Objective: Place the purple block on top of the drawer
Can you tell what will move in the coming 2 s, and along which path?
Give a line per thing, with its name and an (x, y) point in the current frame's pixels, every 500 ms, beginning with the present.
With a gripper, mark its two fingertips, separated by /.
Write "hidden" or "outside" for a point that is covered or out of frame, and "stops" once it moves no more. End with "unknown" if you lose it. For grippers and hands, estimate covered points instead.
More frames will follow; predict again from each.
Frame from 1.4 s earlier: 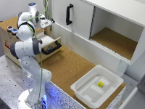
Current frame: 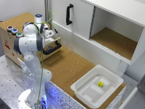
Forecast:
purple block: hidden hidden (42, 38) (43, 32) (40, 28)
gripper: (45, 38)/(38, 41) (44, 38)/(39, 41) (44, 37)/(41, 38) (44, 30)/(41, 31) (42, 25)/(39, 26)

